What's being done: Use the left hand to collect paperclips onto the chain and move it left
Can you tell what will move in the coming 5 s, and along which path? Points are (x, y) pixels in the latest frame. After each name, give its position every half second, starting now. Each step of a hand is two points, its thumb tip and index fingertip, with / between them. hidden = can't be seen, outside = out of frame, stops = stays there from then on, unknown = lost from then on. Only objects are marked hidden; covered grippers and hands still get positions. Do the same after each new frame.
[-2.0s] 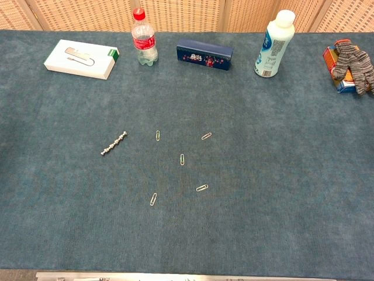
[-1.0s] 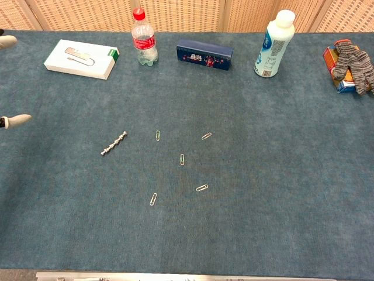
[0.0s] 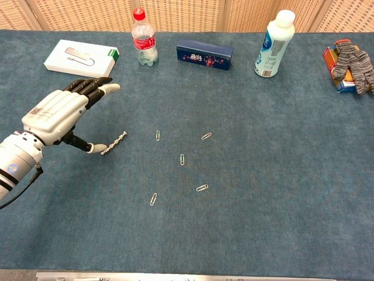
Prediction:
silver magnetic bead chain: (114, 143) (114, 143) (114, 143) (114, 143) (113, 143) (109, 136) (109, 137) (106, 135) stops
left robot hand: (106, 147)/(119, 87) (113, 149)/(126, 91) (117, 154)/(131, 99) (118, 154)/(130, 100) (108, 152)/(118, 99) (93, 139)/(98, 85) (100, 146)/(109, 94) (93, 137)/(98, 87) (91, 137)/(97, 84) (93, 143)/(102, 94) (97, 146)/(104, 117)

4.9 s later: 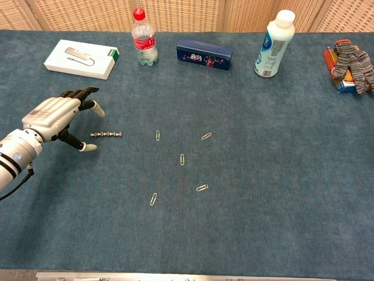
silver magnetic bead chain: (106, 135) (106, 135) (106, 135) (106, 135) (106, 135) (105, 135) (104, 134) (100, 134) (93, 132) (87, 130) (90, 125)
left robot hand: (96, 147)/(103, 115) (99, 140)/(105, 122) (99, 139)/(102, 128) (99, 139)/(100, 129) (99, 137)/(99, 131) (98, 137)/(97, 132) (97, 137)/(94, 132) (94, 137)/(89, 131) (86, 135)/(81, 130) (80, 134)/(74, 128) (82, 128)/(76, 123)

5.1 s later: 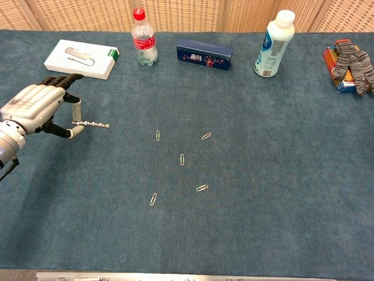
silver magnetic bead chain: (91, 124) (106, 118) (123, 122) (135, 126) (139, 129) (141, 131) (141, 135) (145, 142) (156, 149) (162, 152) (163, 153)
metal paperclip: (158, 136) (158, 136) (158, 136) (158, 136) (158, 136) (158, 136) (157, 140) (161, 147) (173, 154) (179, 157) (179, 157)
left robot hand: (83, 127)/(77, 122) (98, 121)/(93, 115) (116, 125)/(110, 119) (127, 128)/(122, 122) (132, 131)/(127, 125) (134, 133)/(129, 127) (133, 137)/(128, 131) (137, 144)/(131, 138) (148, 150)/(143, 144) (155, 153)/(150, 147) (155, 155)/(151, 148)

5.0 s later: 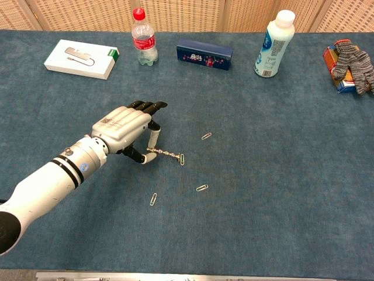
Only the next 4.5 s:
silver magnetic bead chain: (163, 153) (168, 158) (148, 144) (113, 128) (79, 118) (68, 115) (72, 124) (73, 139) stops
metal paperclip: (179, 157) (183, 161) (164, 145) (126, 125) (88, 112) (77, 112) (75, 120) (73, 125) stops
metal paperclip: (182, 159) (185, 161) (166, 145) (128, 125) (89, 112) (79, 112) (79, 119) (72, 124) stops
left robot hand: (155, 155)/(151, 148) (160, 160)/(155, 154) (141, 148)/(135, 141) (108, 133)/(101, 128) (81, 122)/(72, 120) (70, 118)/(61, 116) (69, 128)/(63, 74) (49, 117)/(39, 59) (10, 93)/(0, 36) outside

